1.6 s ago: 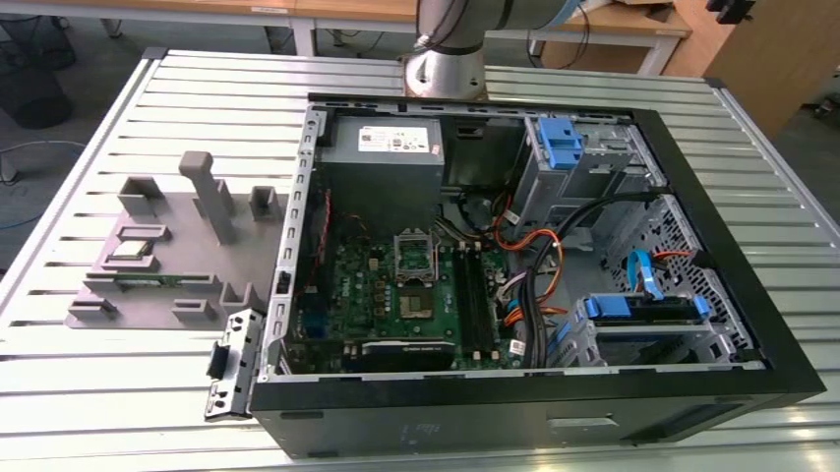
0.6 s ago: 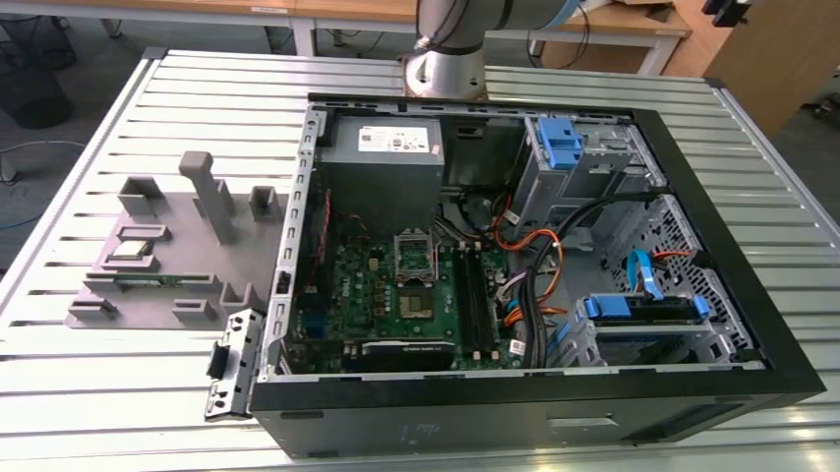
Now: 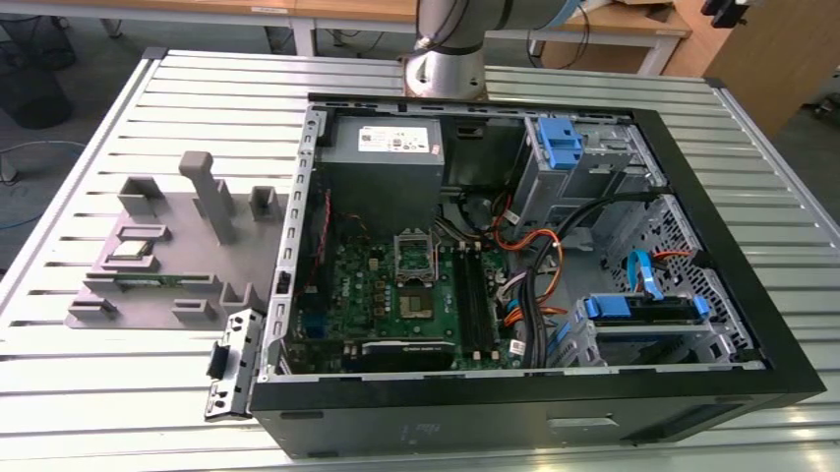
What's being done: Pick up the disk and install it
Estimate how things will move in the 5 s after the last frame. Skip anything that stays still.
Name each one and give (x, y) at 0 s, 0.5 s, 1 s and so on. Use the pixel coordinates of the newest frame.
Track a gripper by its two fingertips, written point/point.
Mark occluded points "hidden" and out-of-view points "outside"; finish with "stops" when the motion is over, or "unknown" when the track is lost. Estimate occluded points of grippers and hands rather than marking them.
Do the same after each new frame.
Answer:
gripper: (713, 9)/(722, 20) (712, 10)/(721, 21) (711, 10)/(720, 22) (710, 11)/(719, 22) (709, 12)/(718, 23) (706, 14)/(715, 25) (705, 15)/(714, 26) (703, 17)/(712, 28) stops

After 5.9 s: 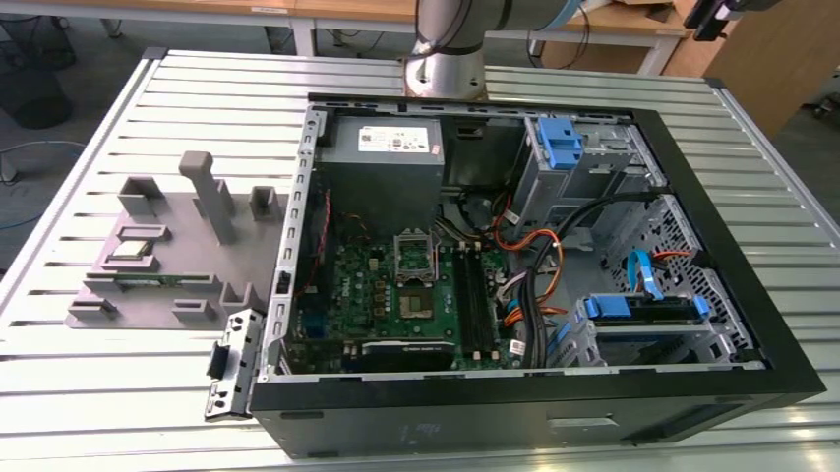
gripper: (697, 21)/(705, 33) (693, 25)/(701, 36) (690, 27)/(698, 38) (689, 27)/(698, 39) (688, 29)/(696, 40) (687, 29)/(695, 41) stops

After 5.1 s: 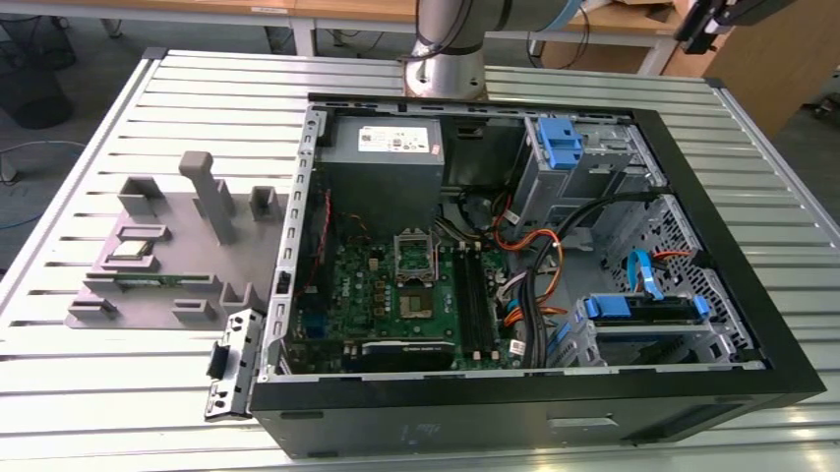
gripper: (685, 35)/(694, 47) (689, 42)/(698, 54) (695, 51)/(704, 64) (699, 62)/(708, 75) (703, 74)/(712, 87) (708, 88)/(717, 102) (709, 93)/(719, 107) stops

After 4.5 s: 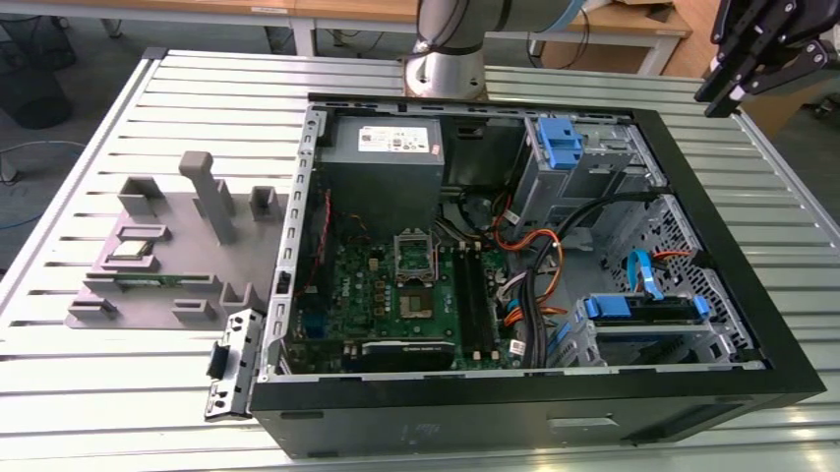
gripper: (708, 97)/(717, 111) (707, 97)/(717, 112) (707, 99)/(717, 113) (708, 100)/(718, 115) (710, 104)/(719, 118) (710, 106)/(720, 121) (710, 107)/(720, 121) (709, 108)/(719, 122) (709, 108)/(719, 122) (709, 109)/(718, 124) (708, 116)/(718, 131)

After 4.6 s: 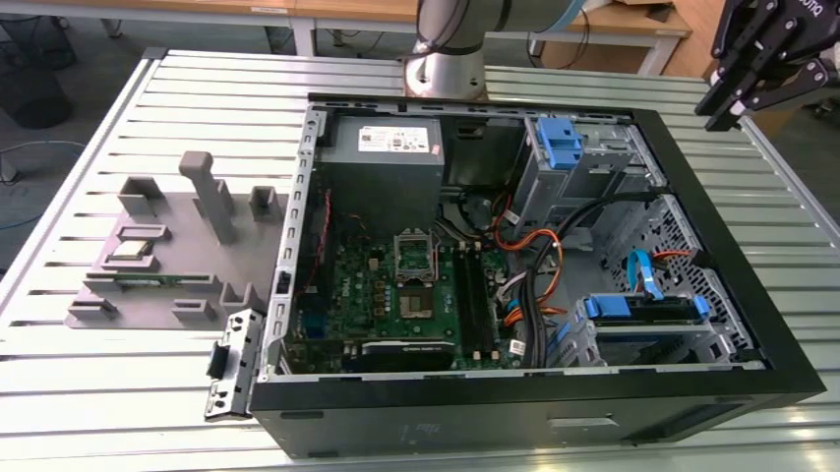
gripper: (708, 110)/(718, 125) (709, 118)/(718, 133) (711, 129)/(721, 144) (714, 139)/(724, 155) (716, 147)/(726, 163) (717, 153)/(727, 169) (718, 159)/(728, 175) (719, 165)/(729, 182) (721, 173)/(732, 190) (722, 175)/(732, 192) (725, 184)/(735, 201)

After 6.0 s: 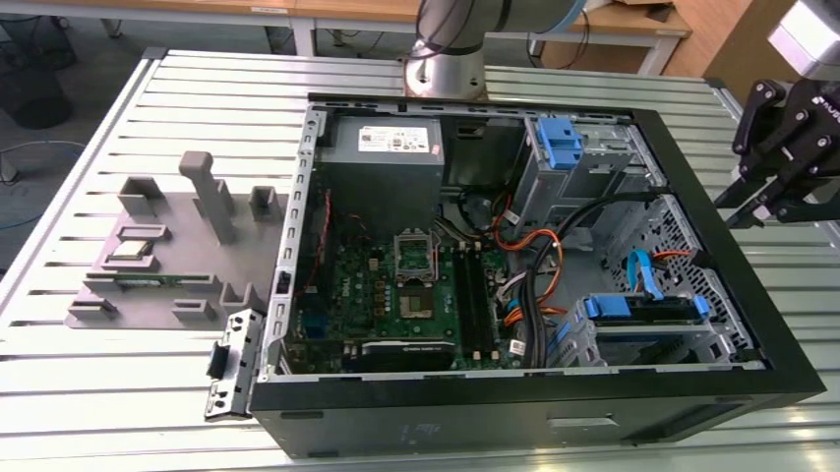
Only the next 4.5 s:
gripper: (730, 204)/(741, 222) (729, 210)/(739, 228) (728, 211)/(739, 230) (728, 214)/(739, 232) (729, 215)/(739, 233) (725, 219)/(735, 238) (717, 226)/(728, 244) (715, 231)/(726, 249) stops

